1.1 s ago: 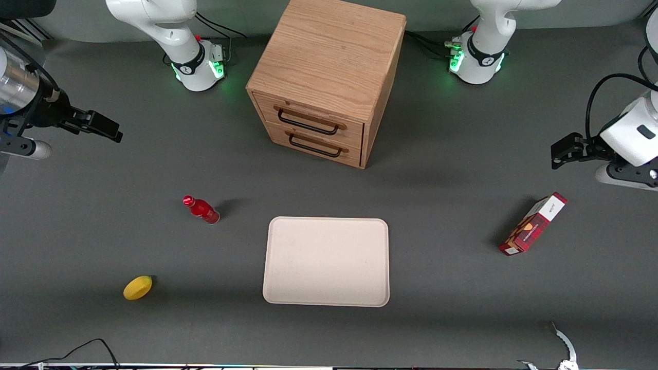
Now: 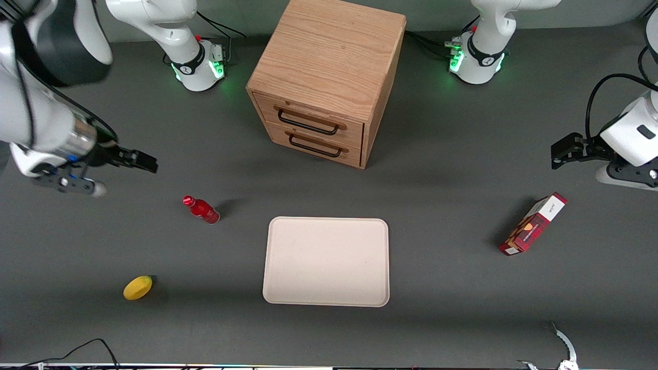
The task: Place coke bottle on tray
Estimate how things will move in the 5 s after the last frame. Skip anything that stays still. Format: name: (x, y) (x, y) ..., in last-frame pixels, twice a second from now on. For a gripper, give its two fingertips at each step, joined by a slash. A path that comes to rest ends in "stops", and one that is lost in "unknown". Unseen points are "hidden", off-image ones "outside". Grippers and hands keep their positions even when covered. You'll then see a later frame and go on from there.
red coke bottle: (203, 210) (203, 210) (203, 210) (197, 208) (183, 204) (170, 199) (182, 200) (250, 245) (265, 264) (273, 275) (272, 277)
gripper: (122, 163)/(156, 169) (171, 188)/(199, 193) (176, 197)/(203, 202) (182, 202)/(200, 204) (185, 204)/(195, 206) (141, 186)/(153, 187) (163, 188)/(175, 190) (238, 243)/(248, 248) (260, 261)/(268, 267) (256, 264)/(271, 274) (221, 244)/(250, 260)

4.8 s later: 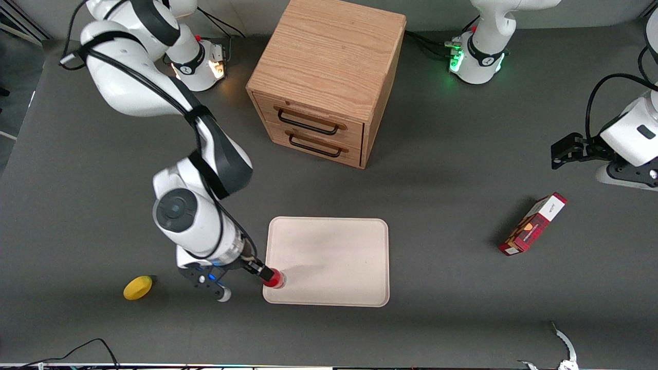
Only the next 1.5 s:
gripper: (241, 258)/(268, 275) (133, 175)/(172, 187) (53, 140)/(91, 147) (74, 139)/(108, 146)

